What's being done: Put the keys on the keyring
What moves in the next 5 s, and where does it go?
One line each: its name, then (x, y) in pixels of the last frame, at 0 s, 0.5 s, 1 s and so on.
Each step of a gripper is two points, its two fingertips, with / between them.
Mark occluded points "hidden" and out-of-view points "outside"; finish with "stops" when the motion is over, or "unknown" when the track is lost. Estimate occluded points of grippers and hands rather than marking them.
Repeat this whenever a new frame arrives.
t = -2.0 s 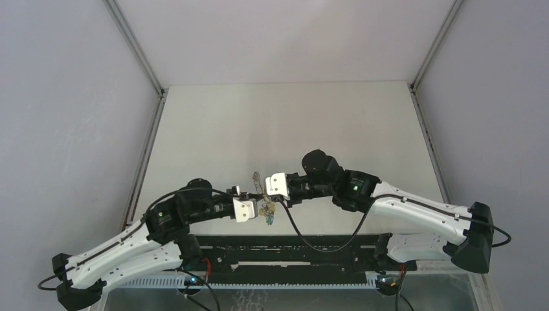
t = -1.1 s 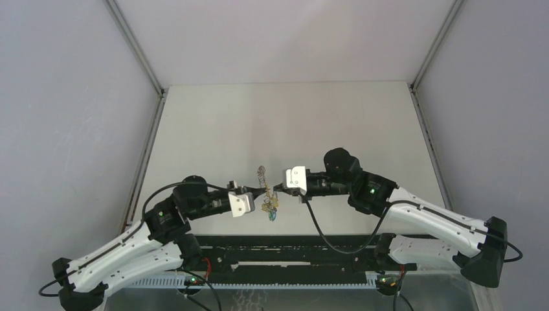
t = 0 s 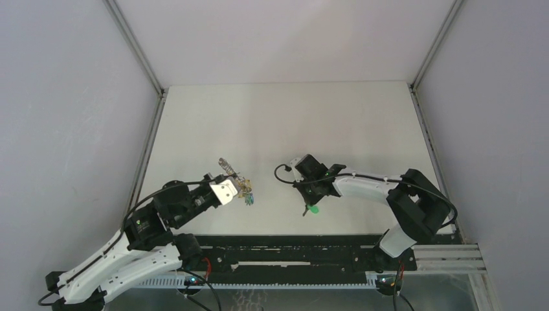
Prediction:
key with green tag: (311, 210) (305, 203) (305, 204) (305, 204) (304, 203) (300, 197) (295, 195) (290, 193) (286, 191) stops
robot's right gripper: (306, 201)/(307, 201) (301, 191)/(307, 187) (302, 198)/(306, 193) (302, 200)/(305, 196) (305, 196)/(305, 196) (294, 188)/(295, 188) (280, 185)/(280, 184) (279, 185)/(280, 183) (276, 174)/(278, 171) (276, 184)/(279, 181) (280, 188)/(281, 185)

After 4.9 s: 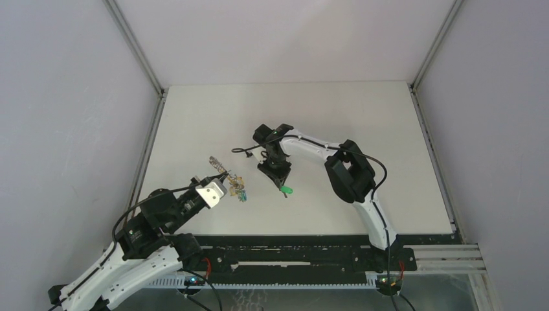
large keyring with tagged keys: (228, 178) (229, 178) (230, 178) (231, 179) (234, 179) (244, 180) (260, 180) (267, 179) (264, 181) (266, 179) (270, 184)
key with green tag: (286, 191) (287, 191) (289, 192) (290, 192) (287, 184) (281, 172) (284, 172) (285, 174) (282, 178) (278, 182) (277, 180)
robot's left gripper: (228, 172)/(228, 172) (229, 172)/(229, 172) (229, 172)/(229, 172) (231, 173)/(231, 173) (234, 175)/(234, 175) (243, 172)/(243, 172) (261, 174)/(261, 174) (269, 180)/(269, 180) (261, 176)/(261, 176) (263, 179)/(263, 179) (267, 180)/(267, 180)
robot's right gripper: (279, 187)/(281, 184) (279, 188)/(280, 187) (282, 189)/(283, 187) (284, 188)/(285, 188) (285, 180)/(285, 180) (286, 167)/(286, 166) (288, 166)/(288, 166) (287, 169)/(287, 168) (281, 177)/(281, 176) (277, 181)/(277, 181) (276, 179)/(276, 179)

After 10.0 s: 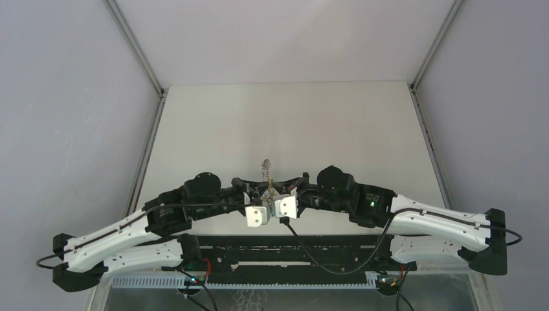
large keyring with tagged keys: (269, 186) (271, 185) (271, 184) (271, 182) (271, 180) (269, 179) (266, 173) (270, 178) stops
robot's left gripper: (270, 185)/(270, 185) (270, 182)/(270, 182) (271, 181)/(271, 181) (271, 181)/(271, 181) (271, 175)/(271, 175) (271, 176)/(271, 176) (264, 170)/(264, 170) (269, 173)/(269, 173) (273, 177)/(273, 177) stops
robot's right gripper: (273, 186)/(273, 185) (274, 188)/(274, 183) (276, 185)/(276, 180) (279, 182)/(279, 177) (277, 179)/(277, 178) (279, 181)/(279, 179) (288, 169)/(289, 162) (283, 172)/(283, 163) (279, 178)/(279, 170) (277, 180)/(276, 174) (277, 176)/(277, 174)

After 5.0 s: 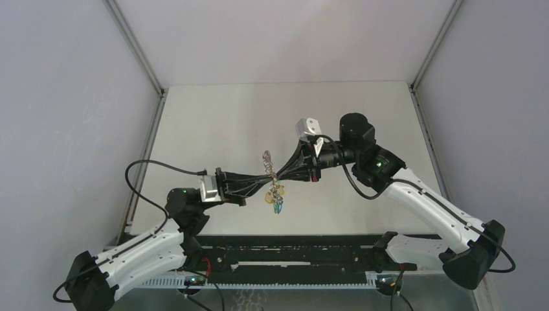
large keyring with tagged keys: (273, 180) (270, 179) (268, 180) (272, 178) (273, 179) (272, 179) (284, 177) (285, 189) (287, 186) (286, 184) (283, 185)
key with green tag: (278, 186) (276, 182) (275, 182) (277, 181) (278, 183) (276, 184) (285, 181) (289, 192) (289, 191) (288, 191) (285, 193)
robot's left gripper: (272, 176)/(272, 176) (270, 172)/(270, 172) (267, 171)/(267, 171) (269, 173)/(269, 173) (270, 172)/(270, 172) (271, 172)/(271, 172) (270, 169)/(273, 177) (278, 175)/(280, 182) (283, 179)/(284, 183) (285, 182)/(285, 182) (282, 177)/(282, 177)
robot's right gripper: (277, 175)/(277, 174) (275, 170)/(275, 170) (284, 174)/(284, 168) (277, 171)/(276, 163) (274, 175)/(272, 168) (273, 174)/(272, 173) (283, 171)/(282, 171) (287, 180)/(287, 180) (287, 180)/(287, 180) (285, 182)/(285, 182) (292, 178)/(292, 172)

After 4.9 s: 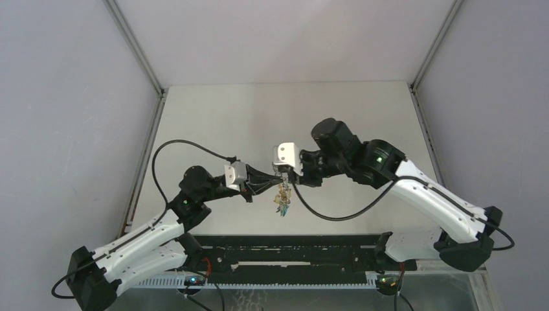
key with green tag: (285, 194) (283, 188) (284, 187) (284, 184) (283, 184) (282, 183) (282, 185) (285, 185) (291, 183) (288, 196) (290, 193)

